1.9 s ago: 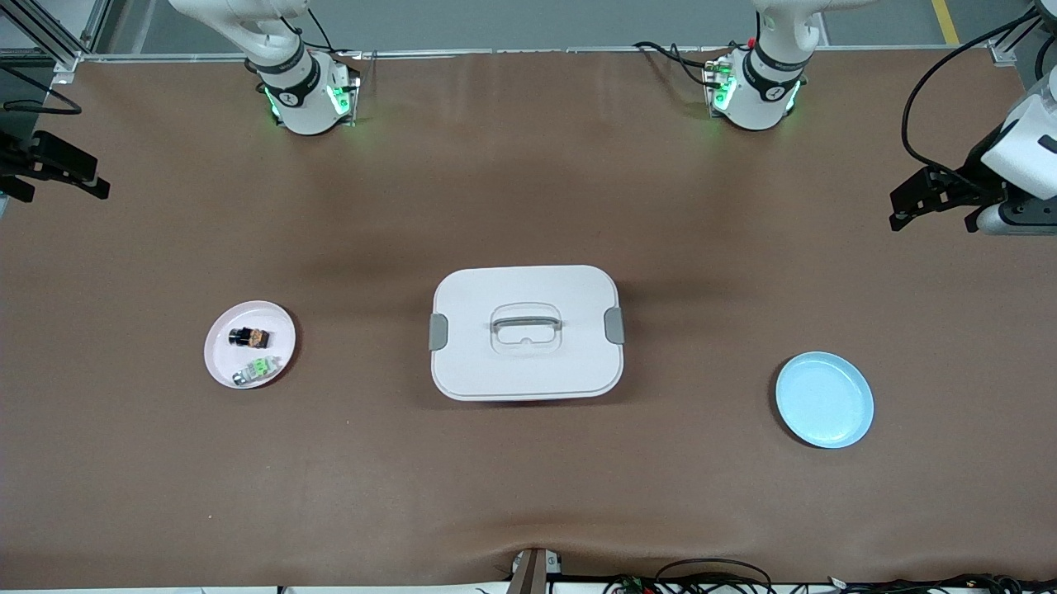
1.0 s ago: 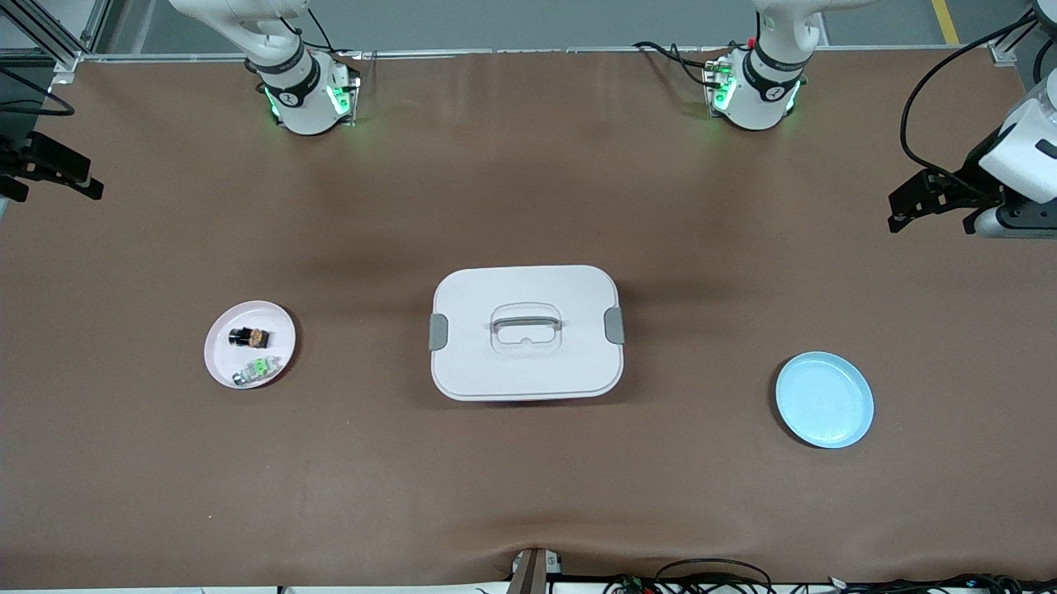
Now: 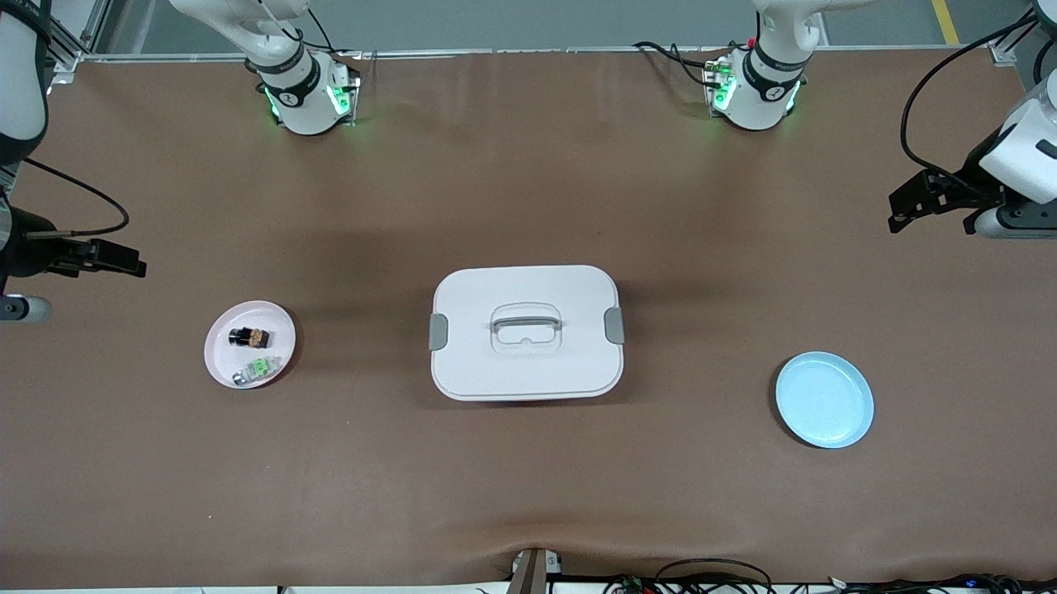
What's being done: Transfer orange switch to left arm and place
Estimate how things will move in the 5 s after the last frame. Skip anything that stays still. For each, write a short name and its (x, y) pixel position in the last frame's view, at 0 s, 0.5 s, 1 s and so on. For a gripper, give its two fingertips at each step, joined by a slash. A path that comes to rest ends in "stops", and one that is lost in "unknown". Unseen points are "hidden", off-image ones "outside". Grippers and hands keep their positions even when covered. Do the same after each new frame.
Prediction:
robot's right gripper: (80, 270)/(141, 270) (134, 294)/(187, 294) (182, 308)/(229, 308) (200, 317)/(244, 320) (215, 328)/(257, 331) (220, 333)/(262, 336) (220, 335)/(261, 338) (221, 336)/(262, 340) (228, 337)/(259, 340) (230, 329)/(260, 335) (238, 322)/(267, 333)

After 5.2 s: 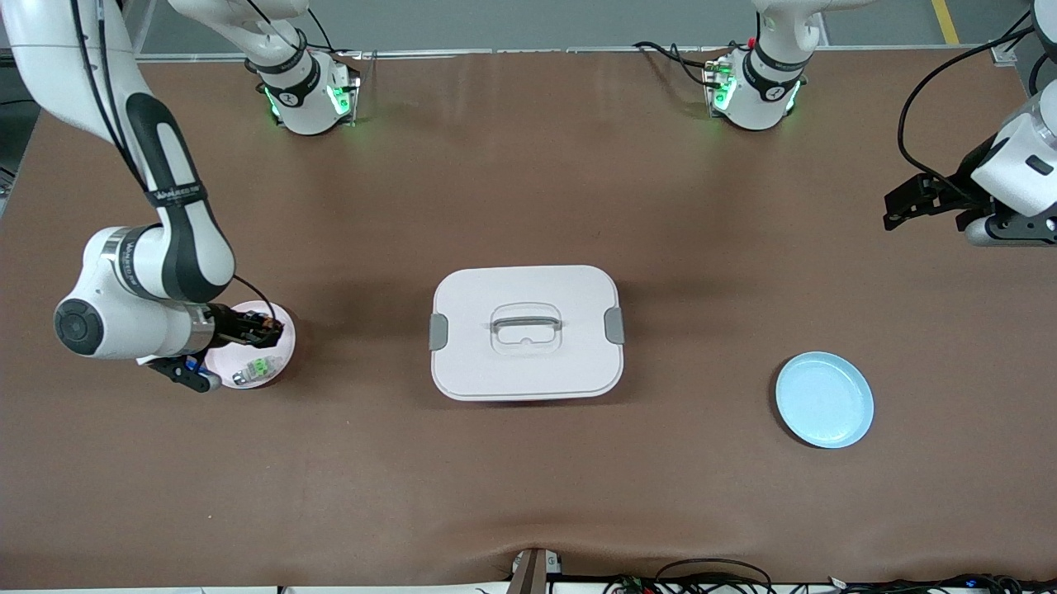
orange and black switch: (264, 332) (322, 321) (380, 308) (455, 294) (511, 291) (543, 288) (572, 281) (592, 275) (599, 273) stops
robot's left gripper: (888, 225)/(955, 225) (883, 224)/(949, 225) (841, 215)/(894, 221) (818, 210)/(856, 218) (749, 196)/(776, 209) (692, 204)/(721, 216) (649, 206)/(680, 217) (639, 217)/(670, 226) (614, 234)/(646, 242) (591, 256)/(622, 262) (578, 259)/(611, 265)
robot's right gripper: (250, 318)/(278, 331) (311, 302)/(334, 325) (377, 289)/(397, 320) (451, 265)/(466, 302) (512, 265)/(523, 305) (541, 261)/(551, 302) (571, 254)/(580, 295) (591, 249)/(599, 290) (597, 249)/(603, 290) stops

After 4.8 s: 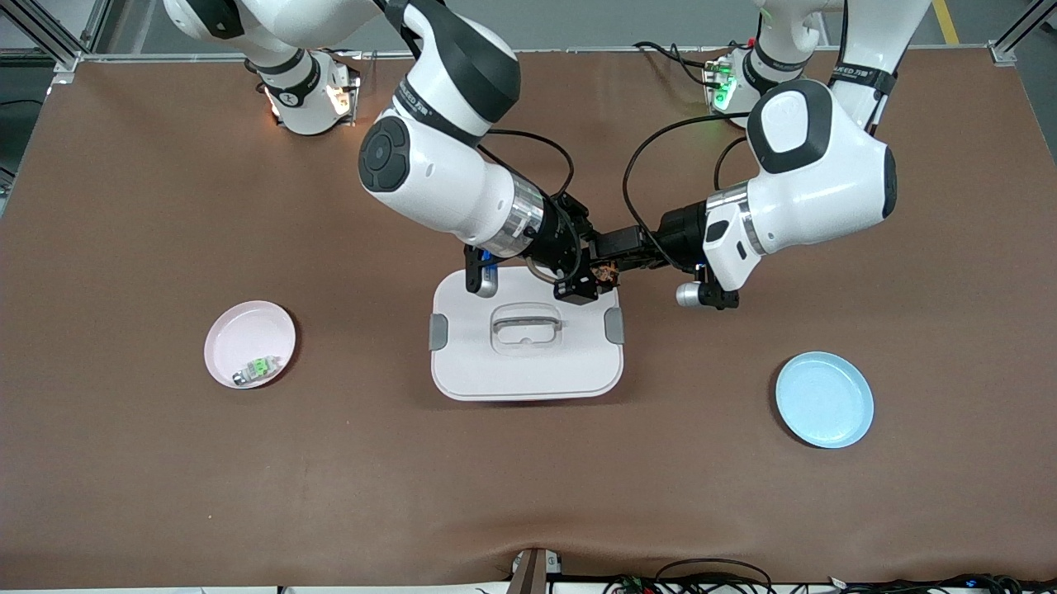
orange and black switch: (603, 274) (603, 274) (604, 275) (606, 279) (649, 287) (717, 296) (820, 306) (887, 333) (903, 373) (844, 384) (837, 388)
robot's left gripper: (578, 259)/(611, 265) (579, 262)/(598, 266) (581, 263)/(593, 266) (583, 266)/(595, 268) (611, 279)/(625, 277) (691, 292)/(705, 284) (825, 323)/(832, 308) (886, 352)/(889, 335) (897, 391)/(897, 373) (835, 396)/(838, 379) (832, 401)/(835, 385)
robot's right gripper: (603, 245)/(608, 288) (603, 245)/(608, 288) (604, 245)/(609, 288) (599, 241)/(605, 299) (545, 250)/(561, 306) (469, 252)/(503, 297) (349, 266)/(395, 291) (228, 294)/(287, 297) (116, 296)/(180, 288) (91, 286)/(157, 280) (55, 256)/(125, 252)

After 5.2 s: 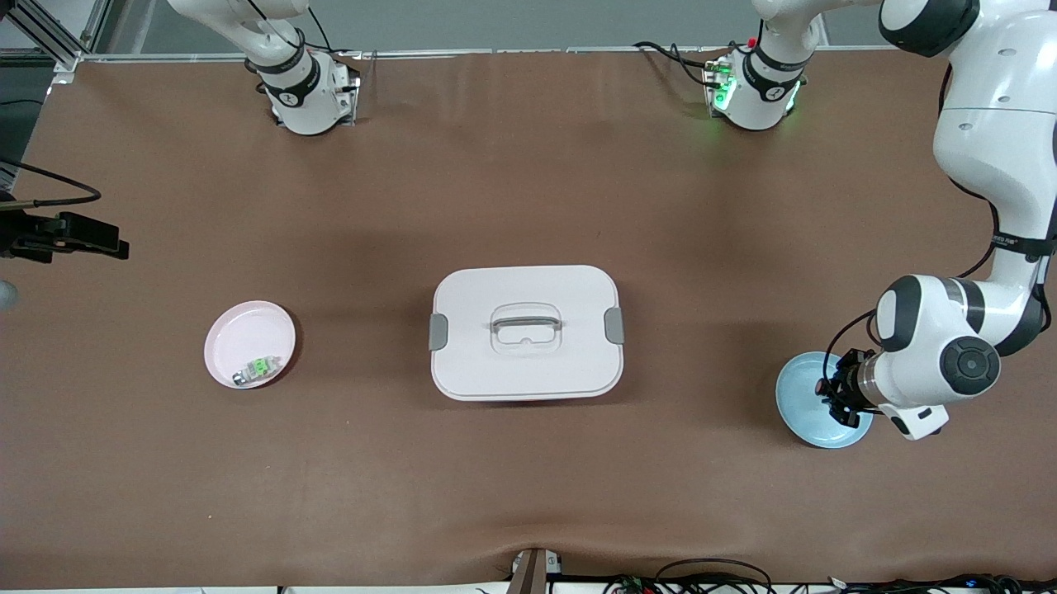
robot's left gripper: (828, 401)/(830, 385) (826, 401)/(829, 385) (824, 400)/(826, 384) (822, 406)/(826, 378) (827, 419)/(832, 375) (841, 428)/(846, 383) (857, 432)/(868, 389) (870, 414)/(895, 376) (882, 395)/(921, 365) (911, 366)/(959, 344) (911, 342)/(966, 333)
robot's right gripper: (55, 255)/(125, 251) (60, 245)/(129, 242) (65, 235)/(133, 231) (58, 232)/(125, 231) (37, 227)/(106, 226) (25, 222)/(96, 222) stops

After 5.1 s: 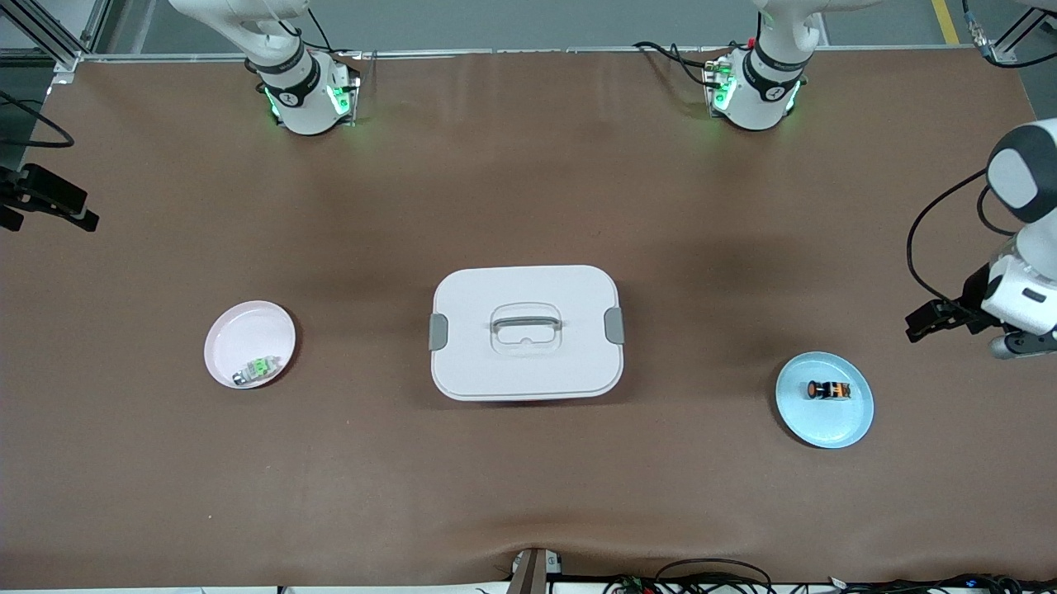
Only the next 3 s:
robot's left gripper: (912, 338)/(968, 330) (916, 294)/(975, 289) (916, 240)/(982, 238) (892, 188)/(959, 189) (898, 183)/(966, 184) (895, 204)/(962, 205) (887, 199)/(953, 201)

